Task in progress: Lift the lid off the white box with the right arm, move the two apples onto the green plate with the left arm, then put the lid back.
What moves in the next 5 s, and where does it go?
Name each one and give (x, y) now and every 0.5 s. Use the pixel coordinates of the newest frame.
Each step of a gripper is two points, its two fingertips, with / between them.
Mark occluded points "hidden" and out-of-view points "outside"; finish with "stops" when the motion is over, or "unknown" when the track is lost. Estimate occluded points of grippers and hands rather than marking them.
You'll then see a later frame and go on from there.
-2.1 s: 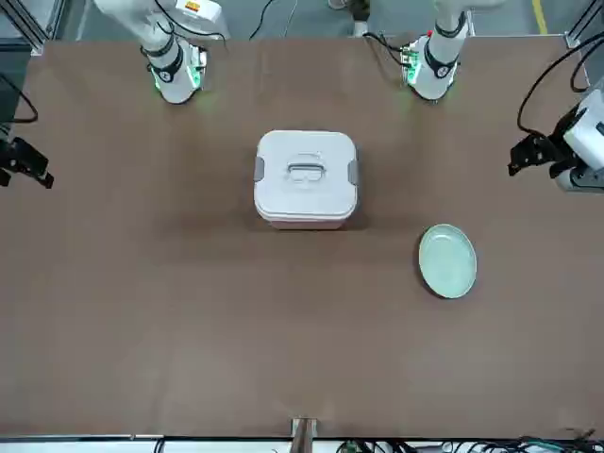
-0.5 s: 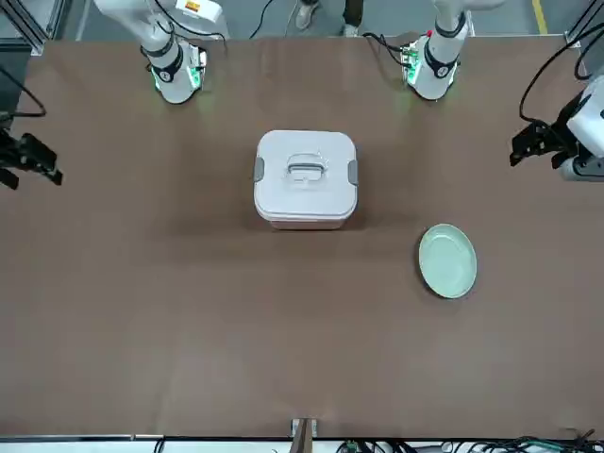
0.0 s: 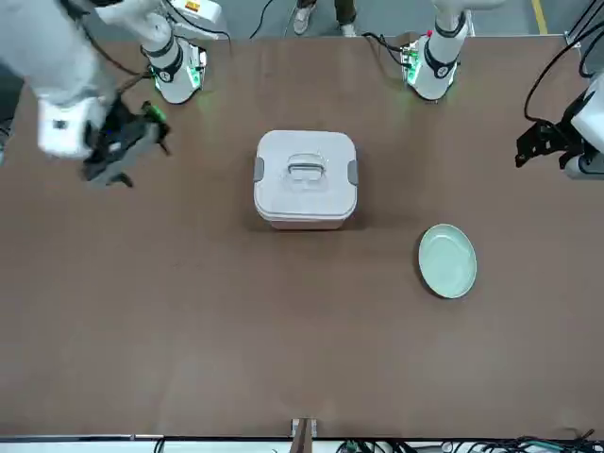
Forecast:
white lid with grey handle: (306, 175) (306, 175) (306, 175) (306, 175) (306, 175) (306, 175) (306, 175) (306, 176) (305, 175) (299, 176) (277, 183)
left gripper: (169, 154)/(130, 186) (257, 149)/(248, 179) (304, 147)/(299, 175) (304, 150)/(299, 177) (304, 153)/(299, 179) (304, 160)/(299, 186) (303, 168)/(300, 186) (302, 174)/(300, 180) (303, 171)/(301, 176) (295, 168)/(293, 173) (273, 173)/(270, 178)
right gripper: (518, 165)/(562, 168) (521, 166)/(565, 168) (528, 165)/(574, 167) (530, 164)/(576, 166) (531, 162)/(579, 164) (536, 162)/(583, 164) (541, 162)/(588, 163) (544, 162)/(592, 162) (546, 162)/(594, 162) (546, 158)/(594, 159) (542, 149)/(592, 150)

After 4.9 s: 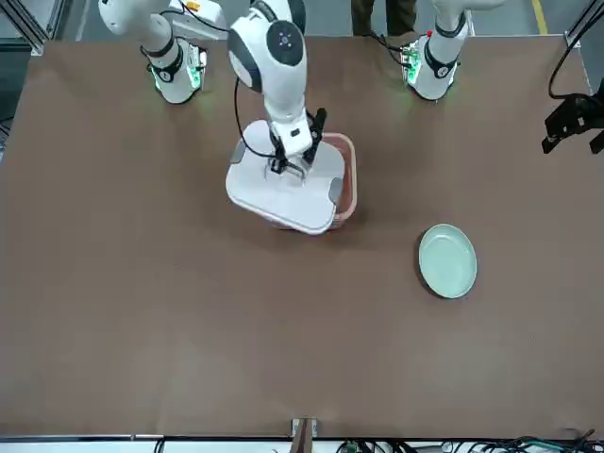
white lid with grey handle: (286, 177) (243, 204) (200, 231) (191, 230) (190, 229) (185, 230) (180, 230) stops
left gripper: (281, 167)/(278, 173) (239, 195)/(236, 200) (196, 222)/(193, 227) (184, 221)/(181, 226) (184, 220)/(181, 225) (179, 222)/(176, 226) (174, 223)/(171, 227) stops
right gripper: (545, 152)/(595, 153) (530, 135)/(580, 140) (515, 118)/(565, 126) (441, 92)/(487, 102) (362, 114)/(405, 122) (309, 140)/(345, 141) (280, 158)/(312, 155) (280, 162)/(310, 159) (280, 167)/(308, 164) stops

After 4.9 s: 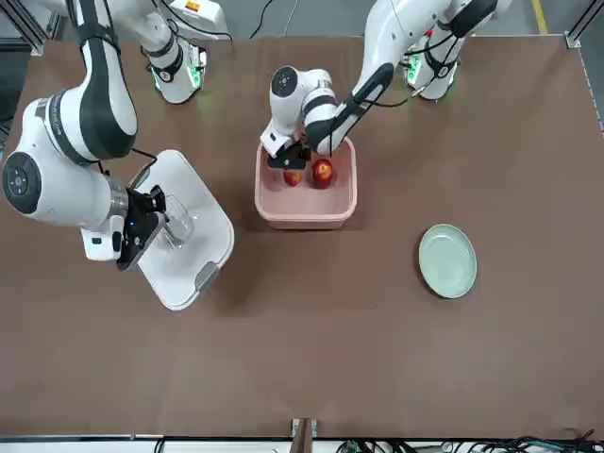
red apple: (293, 172) (293, 172) (293, 172) (293, 172) (295, 170) (303, 161) hidden hidden (447, 267) (453, 266) (458, 265)
right gripper: (281, 171)/(308, 168) (282, 173)/(307, 170) (282, 174)/(306, 172) (282, 176)/(304, 174) (284, 172)/(305, 170) (307, 168)/(329, 167) (372, 192)/(394, 195) (403, 223)/(422, 230) (434, 254)/(450, 266) (446, 260)/(462, 272) (449, 260)/(467, 272)

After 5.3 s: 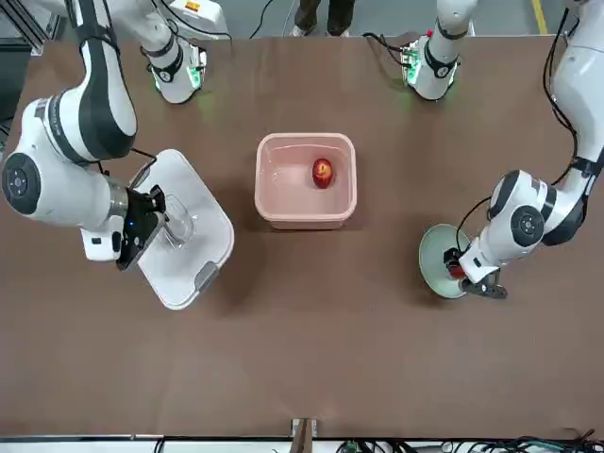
white lid with grey handle: (176, 228) (175, 228) (175, 228) (173, 229) (171, 231) (169, 233) stops
left gripper: (169, 221)/(166, 226) (169, 221)/(166, 226) (168, 221)/(165, 226) (167, 222)/(164, 226) (164, 223)/(161, 228) (161, 225)/(158, 230) stops
right gripper: (449, 259)/(469, 272) (392, 221)/(417, 229) (335, 184)/(365, 187) (311, 169)/(343, 170) (310, 170)/(340, 171) (309, 171)/(338, 171) (310, 174)/(337, 174) (311, 175)/(336, 175) (312, 175)/(335, 175) (312, 173)/(334, 173) (316, 169)/(338, 170)

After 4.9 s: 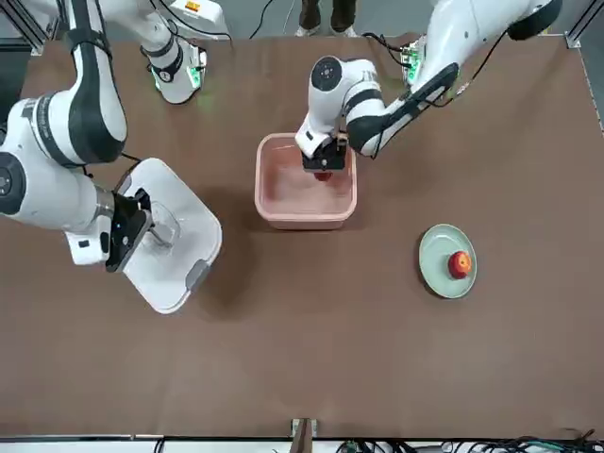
white lid with grey handle: (163, 235) (172, 232) (195, 231) (236, 221) (270, 203) (288, 185) (300, 174) (303, 172) stops
red apple: (323, 167) (342, 179) hidden (427, 242) (436, 252) stops
left gripper: (156, 226)/(153, 231) (163, 225)/(160, 229) (187, 224)/(184, 229) (228, 219)/(226, 225) (263, 207)/(261, 212) (283, 188)/(282, 193) (297, 176)/(296, 181) (301, 174)/(300, 179) (305, 172)/(304, 177) stops
right gripper: (312, 167)/(334, 167) (330, 177)/(353, 179) (390, 207)/(411, 214) (419, 236)/(438, 246) (427, 246)/(446, 256) (424, 246)/(443, 257) (426, 246)/(445, 259) (436, 246)/(457, 261) (445, 245)/(469, 263) (455, 234)/(482, 251) (464, 222)/(495, 238)

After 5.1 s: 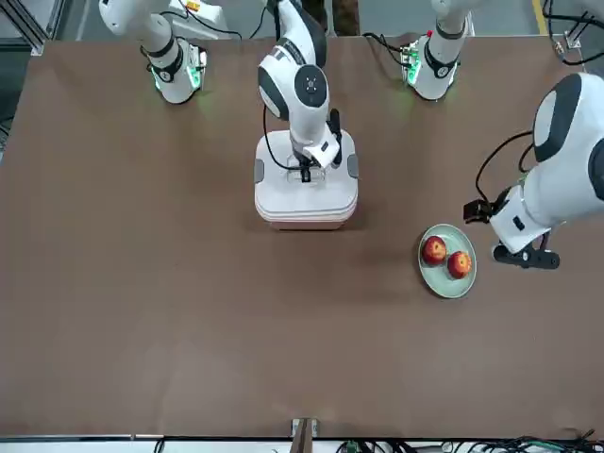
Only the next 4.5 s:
left gripper: (307, 176)/(306, 181) (306, 177)/(305, 182) (304, 178)/(302, 187) (303, 176)/(300, 195) (301, 174)/(297, 199) (298, 172)/(293, 198) (291, 172)/(286, 198) (259, 197)/(249, 223) (236, 202)/(213, 225) (197, 210)/(158, 223)
right gripper: (466, 220)/(497, 236) (463, 206)/(496, 220) (466, 193)/(502, 203) (475, 185)/(513, 193) (480, 180)/(519, 187) (483, 179)/(524, 184) (487, 184)/(529, 188) (484, 200)/(527, 200) (481, 204)/(524, 202) (478, 205)/(520, 203)

